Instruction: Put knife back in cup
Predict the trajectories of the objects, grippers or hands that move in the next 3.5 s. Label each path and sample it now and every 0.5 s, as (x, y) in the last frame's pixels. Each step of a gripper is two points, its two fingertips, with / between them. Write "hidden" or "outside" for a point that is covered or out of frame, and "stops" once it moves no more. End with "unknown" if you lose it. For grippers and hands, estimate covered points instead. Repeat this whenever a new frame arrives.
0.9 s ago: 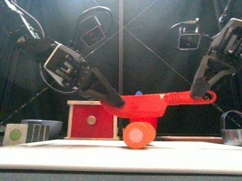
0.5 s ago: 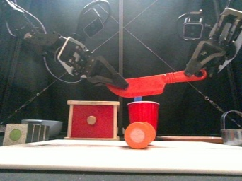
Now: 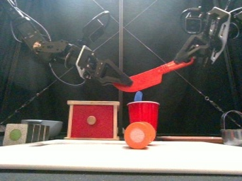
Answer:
red plastic knife: (150, 77) (153, 71) (152, 73) (151, 74) (149, 75) (149, 82) (150, 93) (152, 104)
left gripper: (132, 84)/(130, 85) (146, 85)/(144, 87) (150, 85)/(148, 88) (147, 82)/(144, 85) (135, 73)/(129, 79) (128, 69)/(122, 76) (125, 67)/(119, 75) (121, 66)/(116, 73)
right gripper: (175, 61)/(178, 62) (158, 43)/(161, 45) (155, 46)/(158, 47) (153, 48)/(156, 50) (156, 50)/(158, 52) (156, 54)/(159, 58) (156, 58)/(160, 65) (156, 62)/(161, 72)

